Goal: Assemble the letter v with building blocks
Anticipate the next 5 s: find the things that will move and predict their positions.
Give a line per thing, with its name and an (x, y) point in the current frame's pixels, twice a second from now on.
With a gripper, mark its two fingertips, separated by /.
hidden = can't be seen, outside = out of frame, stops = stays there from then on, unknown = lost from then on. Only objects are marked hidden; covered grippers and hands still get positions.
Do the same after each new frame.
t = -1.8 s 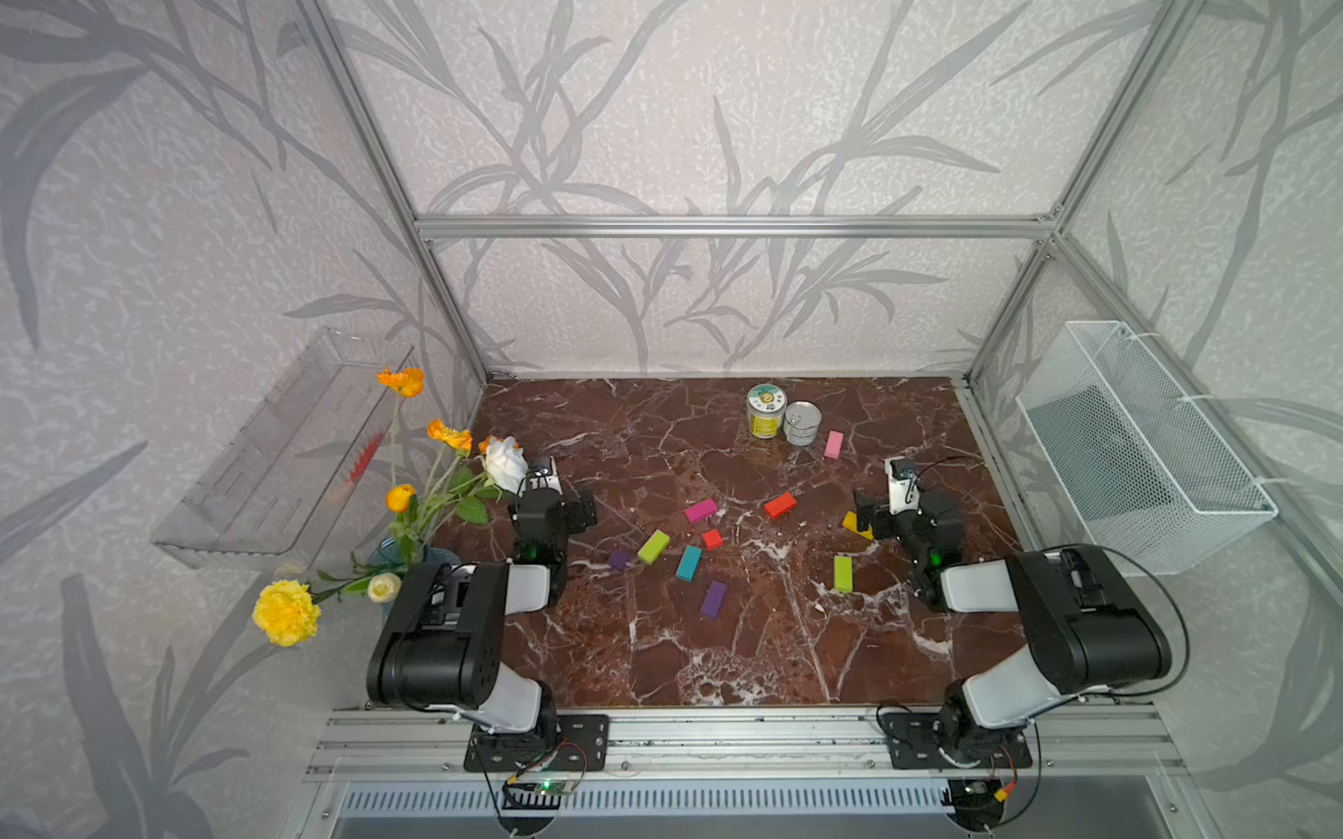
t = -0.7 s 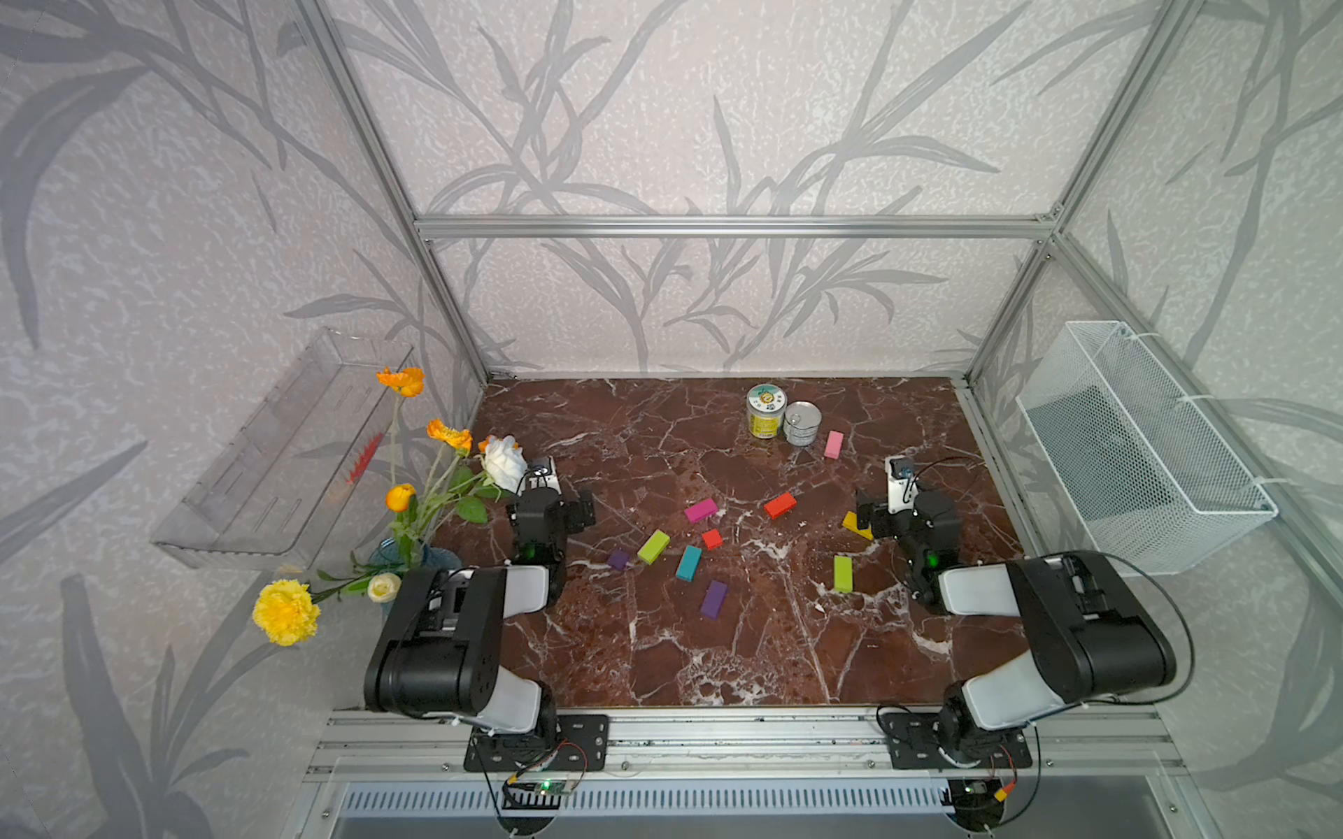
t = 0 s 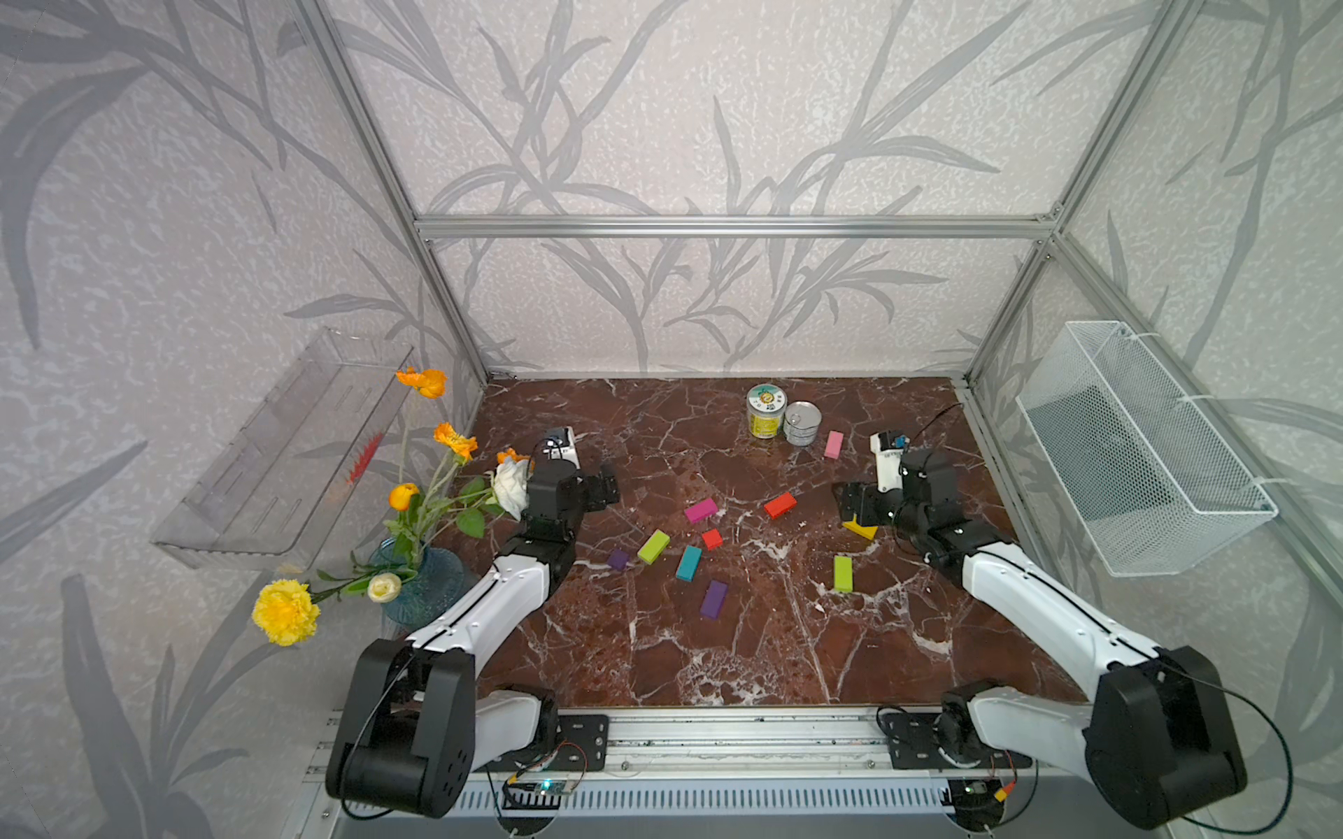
magenta block: (701, 510) (701, 510) (701, 510) (697, 508) (690, 505) (682, 503) (661, 505) stops
left gripper: (611, 468)/(617, 495) (644, 470)/(646, 495) (665, 473)/(667, 495) (673, 479)/(676, 501) (672, 487)/(676, 510) (669, 493)/(674, 518) (648, 497)/(655, 522) (638, 495)/(644, 520) (637, 505)/(643, 531) (636, 516)/(642, 541) (642, 531)/(645, 556)
right gripper: (835, 489)/(839, 516) (795, 510)/(804, 537) (746, 511)/(756, 532) (719, 508)/(728, 527) (708, 501)/(713, 521) (697, 493)/(699, 514) (674, 493)/(680, 512) (663, 489)/(669, 510) (678, 508)/(681, 526) (692, 526)/(692, 543) (688, 540)/(691, 558)

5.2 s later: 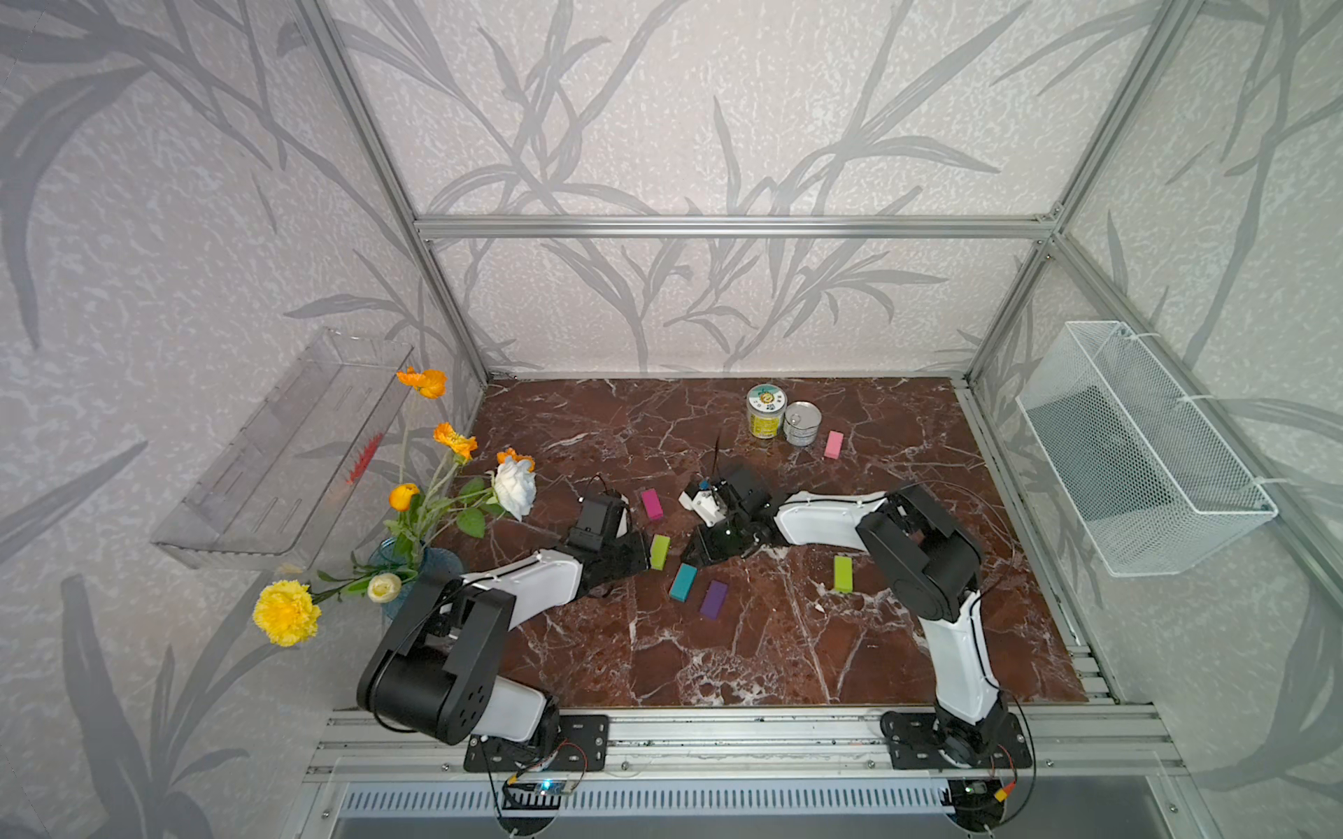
lime green block: (659, 552) (662, 548) (666, 545) (667, 543) (667, 543) (667, 543) (663, 538) (663, 534) (661, 530) stops
right gripper: (686, 545)/(690, 564) (684, 540)/(689, 558) (683, 535)/(687, 552) (682, 533)/(686, 550) (690, 545)/(692, 562) (682, 554)/(684, 571) (674, 545)/(675, 561) (674, 540)/(674, 557) (673, 536)/(674, 552) stops

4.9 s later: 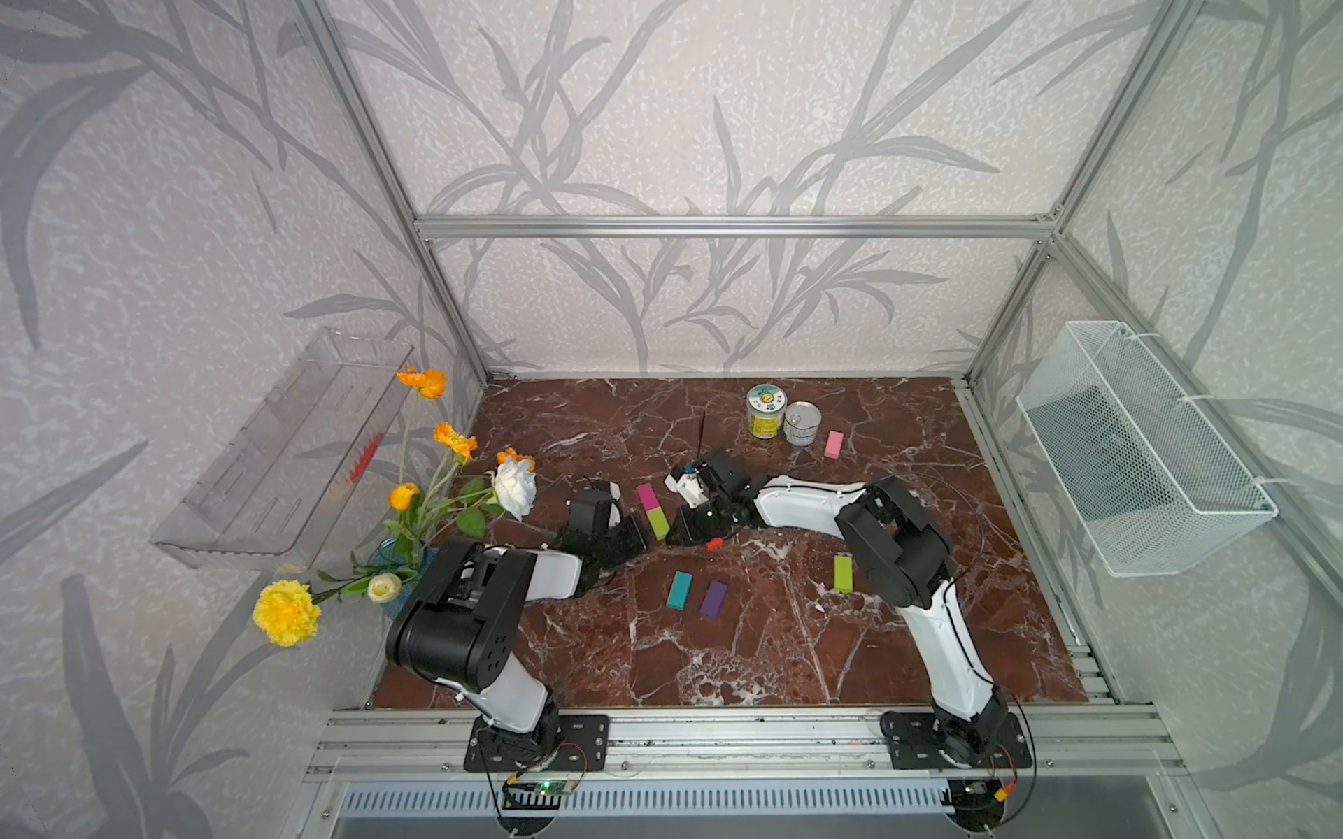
right gripper: (671, 529)/(674, 543) (671, 524)/(674, 539) (686, 526)/(692, 541) (693, 532)/(705, 548) (700, 538)/(717, 555) (701, 539)/(720, 556) (699, 541)/(716, 558) (692, 540)/(709, 557) (685, 542)/(701, 558) (677, 547)/(694, 564) (671, 550)/(688, 567)

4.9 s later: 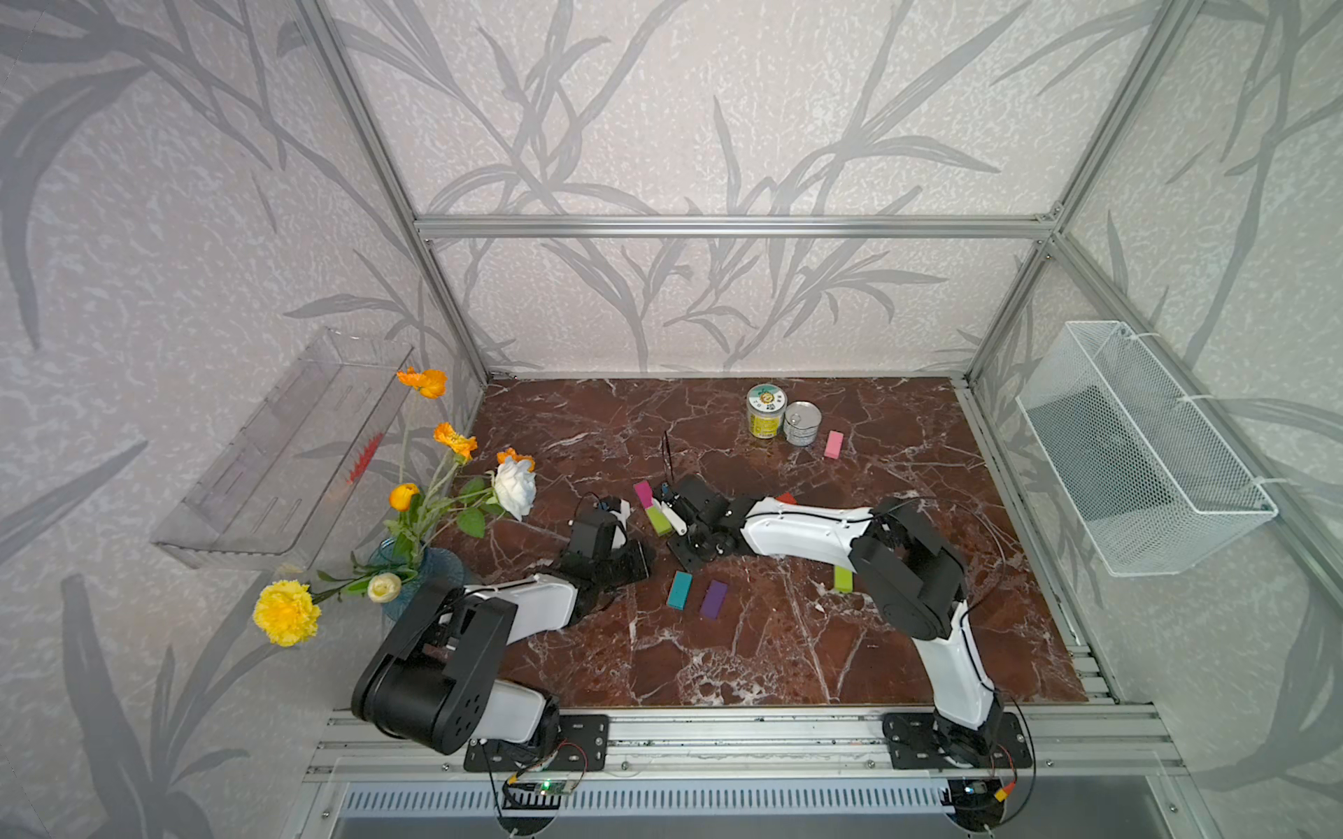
right gripper: (671, 550)/(688, 566) (667, 550)/(686, 571) (678, 552)/(690, 571) (682, 550)/(693, 567) (685, 549)/(694, 564) (682, 548)/(690, 563) (680, 545)/(688, 560) (678, 545)/(688, 560) (678, 545)/(688, 560) (691, 562)/(708, 578) (705, 579)/(728, 596)

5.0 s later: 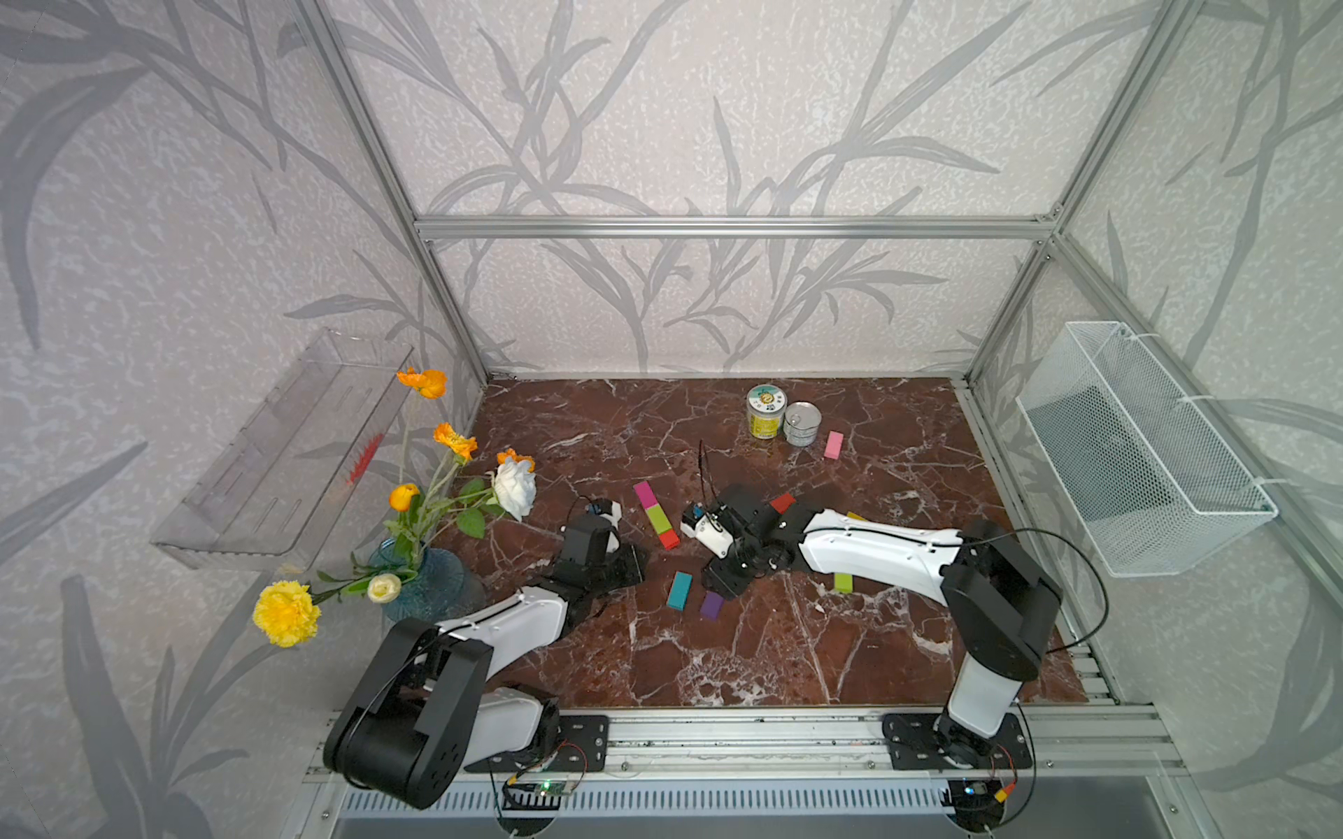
right gripper: (705, 579)/(728, 596) (707, 606)/(732, 621) (703, 606)/(728, 621) (697, 595)/(723, 610) (692, 584)/(717, 598) (686, 573)/(711, 587) (685, 555)/(707, 568) (684, 539)/(703, 552) stops

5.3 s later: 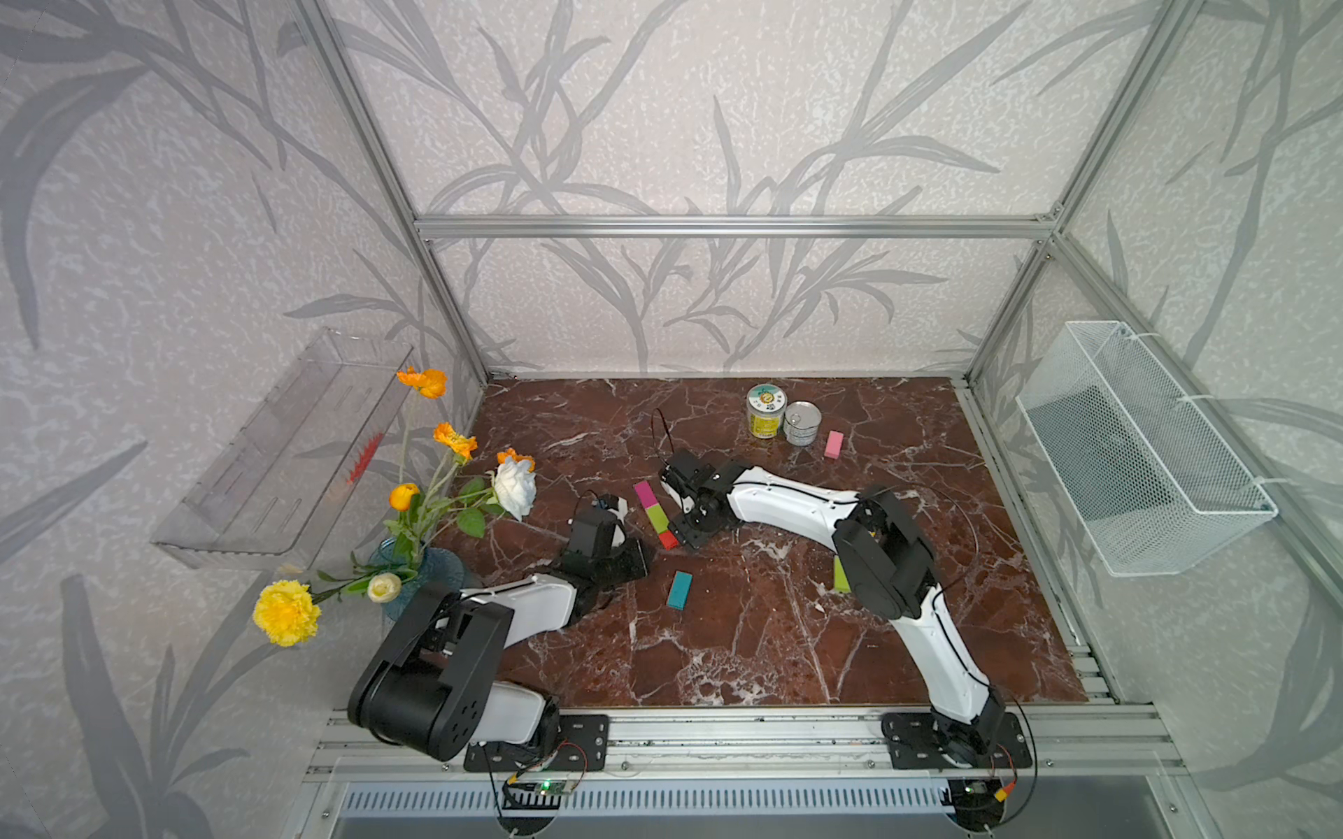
right gripper: (676, 531)/(697, 543) (688, 524)/(706, 537) (700, 517)/(715, 531) (709, 512)/(722, 527) (708, 513)/(720, 527) (708, 513)/(719, 528) (708, 515)/(719, 530) (711, 521)/(724, 535) (713, 526)/(730, 541) (712, 542)/(732, 557) (699, 587)/(724, 602)

